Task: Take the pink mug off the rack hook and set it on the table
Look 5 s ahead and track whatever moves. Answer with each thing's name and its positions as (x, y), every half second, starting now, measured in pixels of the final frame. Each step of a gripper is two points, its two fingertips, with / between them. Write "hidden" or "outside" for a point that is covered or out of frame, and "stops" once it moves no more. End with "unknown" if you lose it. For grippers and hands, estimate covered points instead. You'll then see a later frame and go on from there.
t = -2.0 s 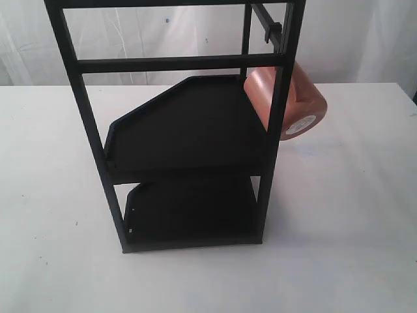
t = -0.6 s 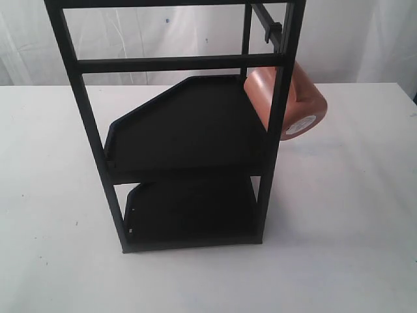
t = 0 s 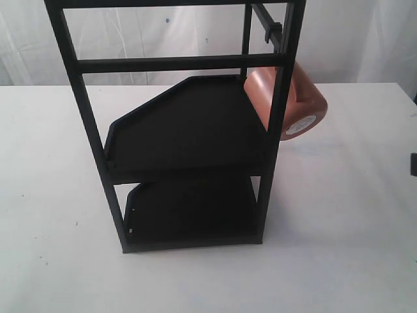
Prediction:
pink mug: (285, 99) (284, 99) (282, 98) (281, 98) (278, 100) (275, 102) (273, 104) stops
black metal shelf rack: (185, 133) (184, 133) (184, 132) (183, 132) (178, 133) (172, 134) (167, 134) stops
robot's right gripper: outside (353, 128)/(353, 128) (318, 82)/(352, 58) (291, 81)/(326, 58) (279, 74)/(314, 52) (307, 76)/(340, 52) (325, 80)/(356, 62) (290, 72)/(317, 61) (264, 81)/(287, 74) (265, 81)/(283, 76) (269, 83)/(280, 80)

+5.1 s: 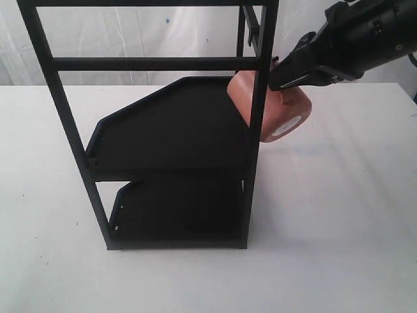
pink mug: (269, 102) (273, 102) (284, 99) (317, 94) (353, 97) (370, 100) (332, 119) (328, 141) (315, 154) (306, 180) (308, 162)
black metal shelf rack: (167, 134) (168, 134) (172, 135) (177, 135) stops
robot's right gripper: (270, 82)/(278, 80) (270, 81)/(275, 80) (283, 80)/(289, 79) (298, 71)/(304, 69) (339, 73)/(346, 70) (351, 93)/(359, 92) (318, 113)/(326, 111) (313, 139)/(320, 137) (288, 154)/(294, 152) (278, 181)/(283, 179) (278, 169)/(284, 165)

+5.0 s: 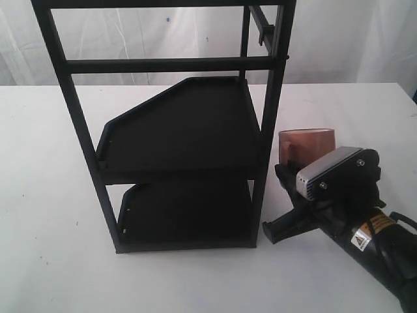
pink mug: (308, 162) (295, 186) (306, 191) (302, 189) stops
robot's right gripper: (278, 169)/(284, 165) (271, 199)/(283, 191) (271, 207)/(283, 199) (269, 214)/(287, 200) (286, 223)/(307, 209) (372, 144)/(373, 144) outside outside outside outside outside

